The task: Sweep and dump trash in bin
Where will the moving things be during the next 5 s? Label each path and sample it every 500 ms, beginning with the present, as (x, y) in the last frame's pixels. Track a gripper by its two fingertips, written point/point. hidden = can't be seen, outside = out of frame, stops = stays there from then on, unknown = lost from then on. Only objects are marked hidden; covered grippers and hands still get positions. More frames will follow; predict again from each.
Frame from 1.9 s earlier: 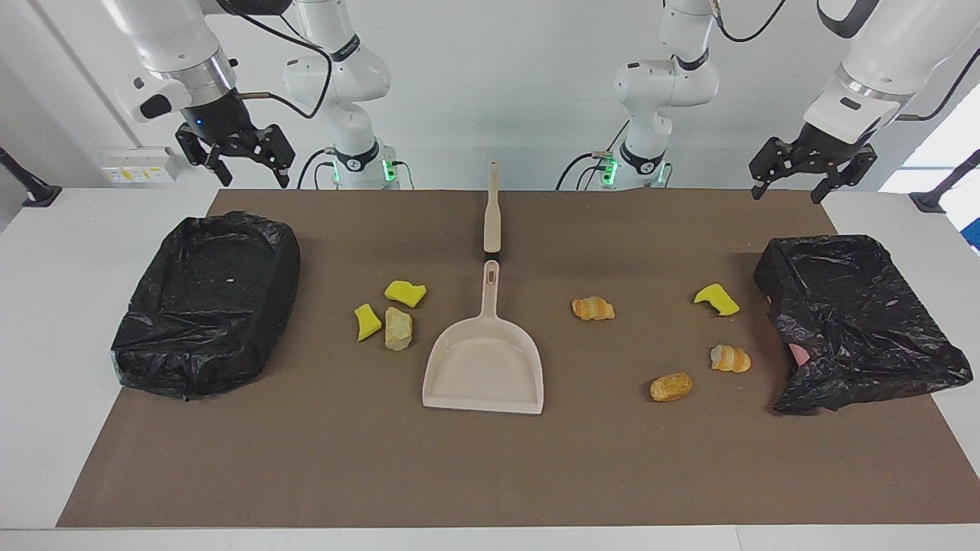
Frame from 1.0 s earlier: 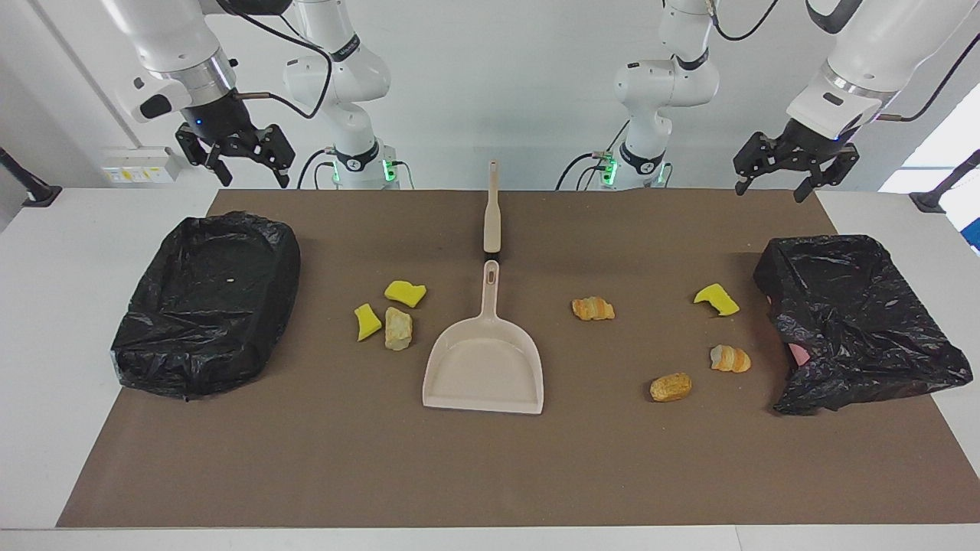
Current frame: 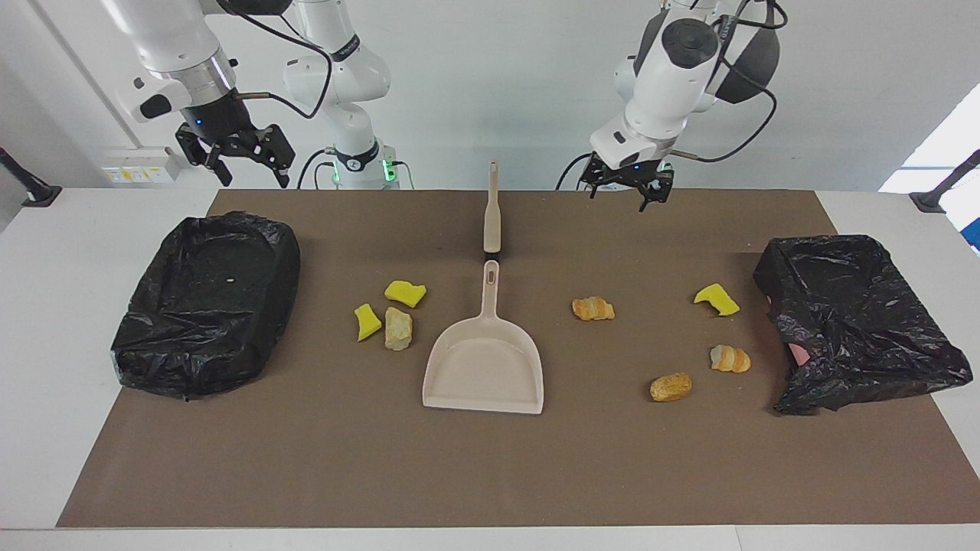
beige hand brush with black bristles: (492, 216) (492, 216) (492, 216) (492, 216) (490, 219) (508, 220) (557, 235) (635, 244) (702, 249) (721, 260) (698, 277)
yellow and green sponge piece: (717, 298) (717, 298) (717, 298) (717, 298) (717, 298) (717, 298) (717, 298) (717, 298) (717, 298) (714, 300) (687, 309)
robot's left gripper: (591, 195)/(636, 207) (525, 183)/(566, 191) (491, 184)/(526, 191) (476, 187)/(510, 192) (488, 193)/(499, 194) (499, 190)/(509, 190) (535, 203)/(546, 200) (600, 224)/(609, 218) (670, 233)/(677, 225) (696, 238)/(704, 233) (679, 255)/(689, 252)
robot's right gripper: (231, 183)/(284, 185) (231, 183)/(284, 185) (231, 183)/(284, 185) (226, 166)/(278, 170) (227, 167)/(281, 170) (230, 169)/(283, 173) (231, 175)/(285, 178) (307, 235)/(358, 241) (424, 266)/(471, 271) (462, 286)/(505, 288) (473, 290)/(514, 292)

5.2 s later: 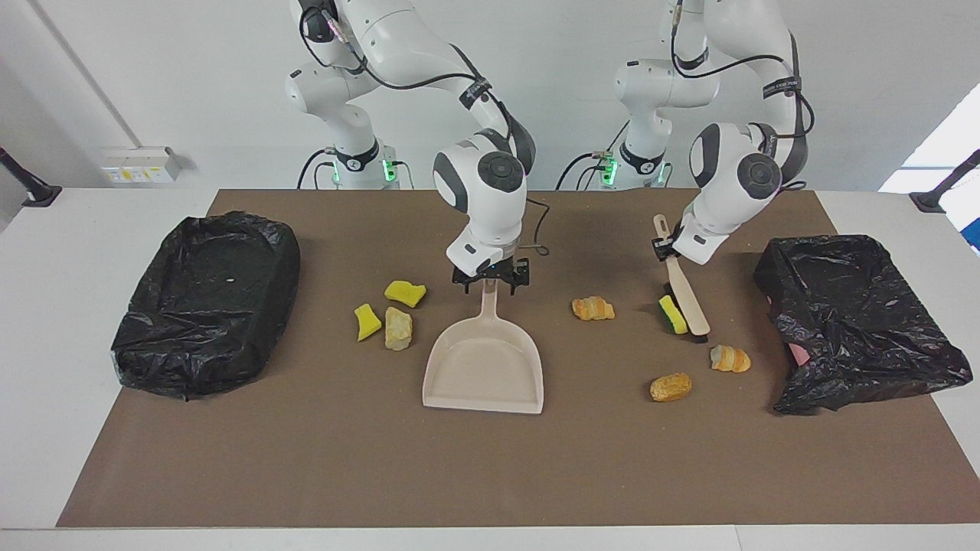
beige dustpan: (484, 355) (485, 355) (488, 333) (484, 314) (493, 306) (507, 297) stops
beige hand brush with black bristles: (683, 285) (649, 287) (695, 310) (749, 326) (746, 341) (712, 361) (676, 354) (623, 329) (573, 294) (581, 270) (610, 260)
small croissant: (593, 309) (585, 307) (583, 306) (583, 306) (583, 306) (583, 306) (583, 306) (574, 292) (556, 279) (545, 274) (539, 270)
yellow and green sponge piece: (672, 314) (623, 315) (616, 316) (617, 317) (617, 317) (617, 317) (617, 317) (599, 293) (598, 279) (596, 277) (584, 278)
striped bread piece: (730, 358) (730, 358) (730, 358) (730, 358) (713, 359) (683, 360) (653, 345) (607, 315) (589, 301) (588, 303) (580, 305)
golden brown bread roll: (671, 387) (671, 387) (671, 387) (671, 387) (671, 387) (671, 387) (647, 381) (593, 358) (542, 335) (509, 319) (511, 317)
robot's left gripper: (663, 258)/(673, 256) (626, 256)/(637, 256) (674, 280)/(685, 279) (740, 294)/(752, 293) (716, 307)/(728, 308) (693, 326)/(705, 328) (670, 319)/(682, 322) (636, 294)/(647, 299) (568, 258)/(578, 262) (579, 228)/(590, 230) (609, 226)/(618, 224)
robot's right gripper: (470, 291)/(511, 292) (478, 294)/(494, 294) (446, 271)/(459, 266) (417, 284)/(424, 272) (434, 284)/(436, 273) (450, 287)/(451, 276) (460, 287)/(462, 277) (460, 288)/(462, 277) (456, 291)/(458, 281) (456, 293)/(458, 282) (453, 301)/(452, 290)

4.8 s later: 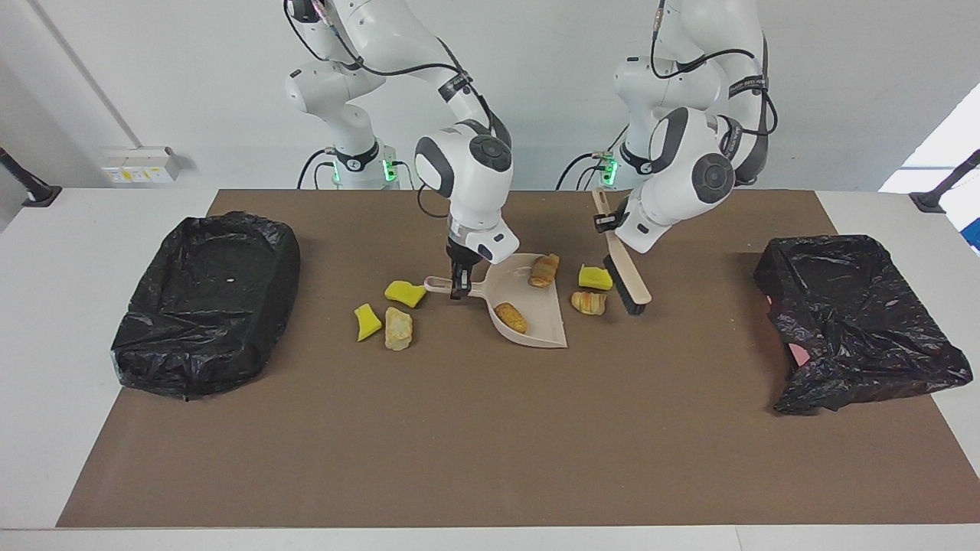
beige hand brush with black bristles: (622, 260) (588, 261) (558, 262) (560, 265) (578, 250) (570, 243) (544, 231) (561, 251) (549, 254) (542, 243) (534, 229)
small croissant: (544, 269) (531, 272) (518, 275) (502, 288) stops
yellow and green sponge piece: (596, 277) (565, 281) (536, 285) (536, 290) (548, 296) (547, 302) (547, 302) (547, 301) (542, 298) (534, 293) (527, 285)
striped bread piece: (588, 303) (565, 309) (543, 315) (537, 318) (536, 321) (533, 326) stops
robot's left gripper: (598, 229)/(608, 227) (589, 232)/(599, 230) (535, 235)/(545, 234) (534, 235)/(544, 235) (555, 220)/(564, 218) (548, 216)/(558, 214) (525, 204)/(534, 202) (548, 222)/(557, 221) (535, 226)/(545, 227) (530, 215)/(540, 217) (528, 191)/(539, 193)

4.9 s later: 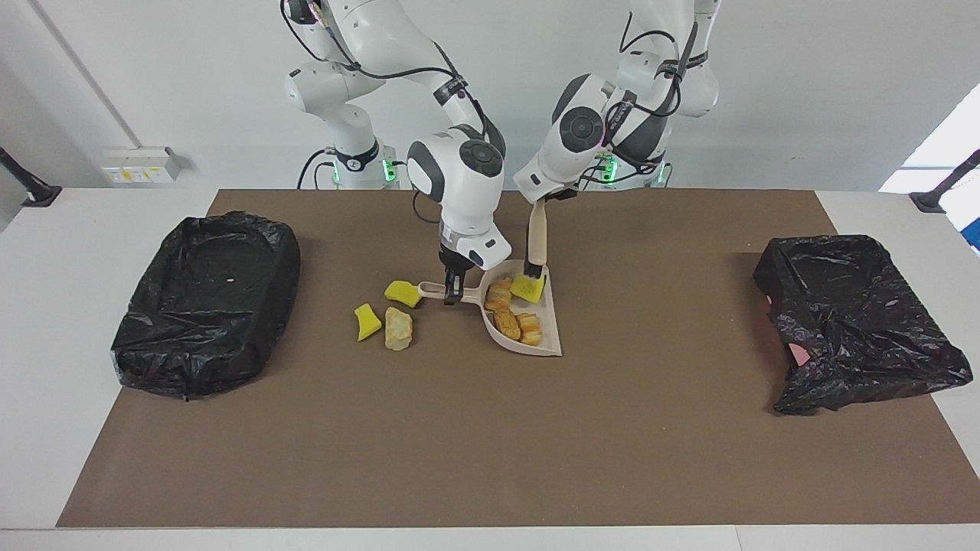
beige dustpan: (508, 303) (508, 305) (507, 306) (507, 306) (497, 304) (444, 295) (312, 276) (182, 257) (150, 252) (146, 244) (138, 209)
beige hand brush with black bristles: (536, 233) (526, 216) (517, 201) (515, 195) (522, 203) (522, 208) (522, 213) stops
small croissant: (498, 294) (499, 295) (499, 295) (499, 295) (491, 293) (441, 281) (318, 259) (196, 237) (166, 239) (219, 263) (219, 266)
yellow and green sponge piece: (527, 286) (527, 279) (527, 274) (528, 272) (523, 270) (480, 260) (364, 249) (249, 238) (230, 254) (253, 263) (254, 262)
striped bread piece: (528, 328) (527, 329) (527, 331) (526, 331) (516, 330) (456, 323) (313, 303) (173, 285) (166, 283) (239, 289) (245, 289)
golden brown bread roll: (507, 323) (506, 324) (505, 324) (505, 325) (494, 324) (432, 314) (290, 290) (150, 266) (135, 267) (198, 284) (213, 290)
robot's left gripper: (533, 196)/(543, 198) (514, 183)/(524, 184) (516, 176)/(526, 178) (515, 167)/(525, 168) (508, 179)/(518, 178) (507, 184)/(517, 183) (508, 198)/(524, 195) (524, 215)/(559, 212) (597, 250)/(634, 249) (674, 239)/(717, 241) (710, 230)/(759, 232)
robot's right gripper: (449, 304)/(449, 293) (448, 304)/(448, 293) (448, 304)/(448, 293) (448, 304)/(448, 293) (442, 305)/(443, 294) (392, 280)/(397, 268) (260, 237)/(273, 226) (113, 212)/(129, 202) (57, 220)/(67, 207) (57, 232)/(59, 217) (26, 187)/(29, 172)

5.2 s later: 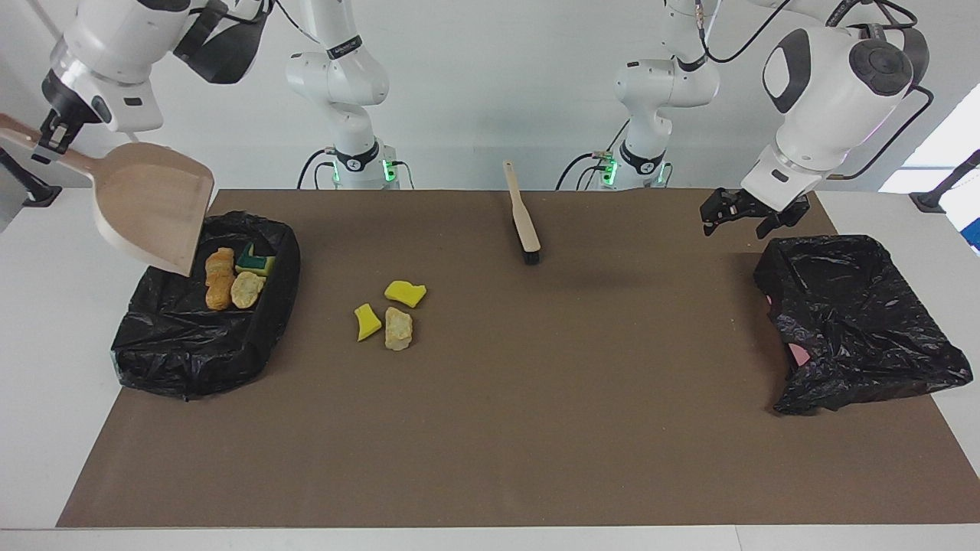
beige dustpan: (135, 196) (266, 245) (331, 269) (364, 280) (387, 288) (379, 301) (373, 311) (462, 333) (528, 363) (541, 375) (546, 377)
robot's left gripper: (709, 232)/(758, 234) (723, 231)/(773, 232) (734, 226)/(783, 227) (732, 225)/(780, 227) stops
robot's right gripper: (42, 158)/(50, 144) (192, 186)/(207, 177) (307, 215)/(323, 209) (307, 215)/(323, 209) (340, 222)/(355, 217) (332, 234)/(348, 231) (332, 239)/(349, 236) (452, 265)/(468, 264) (522, 298)/(536, 298) (530, 312)/(545, 312) (521, 313)/(545, 313)

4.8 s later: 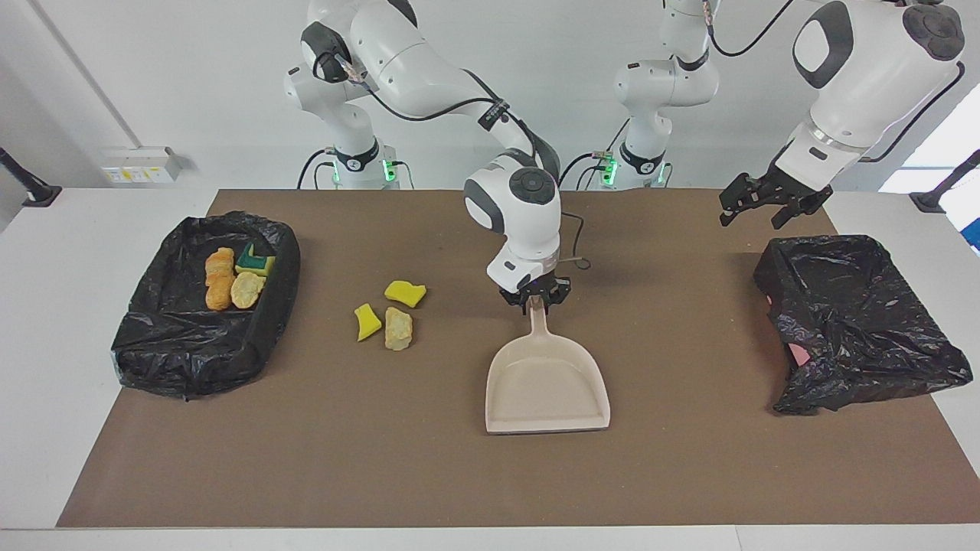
beige dustpan: (545, 376) (547, 378) (548, 380) (548, 380) (548, 380) (548, 380) (548, 380) (548, 380) (537, 380) (543, 374) (548, 354)
beige hand brush with black bristles: hidden hidden (522, 217) (522, 217) (522, 217) (520, 217) (517, 217) (480, 214) (385, 229) (312, 277) (366, 309)
robot's left gripper: (726, 222)/(774, 224) (725, 222)/(773, 224) (686, 237)/(735, 243) (611, 283)/(659, 290) (549, 304)/(593, 309) (511, 311)/(553, 314) (515, 314)/(553, 317) (522, 312)/(546, 314) (525, 312)/(540, 313) (553, 303)/(568, 306) (594, 294)/(606, 304)
robot's right gripper: (527, 312)/(545, 312) (494, 283)/(536, 283) (492, 199)/(533, 195) (492, 176)/(528, 169) (495, 186)/(529, 179) (501, 188)/(518, 184) (502, 186)/(511, 185) (473, 176)/(483, 175) (387, 182)/(398, 182) (310, 231)/(322, 232) (368, 265)/(379, 266)

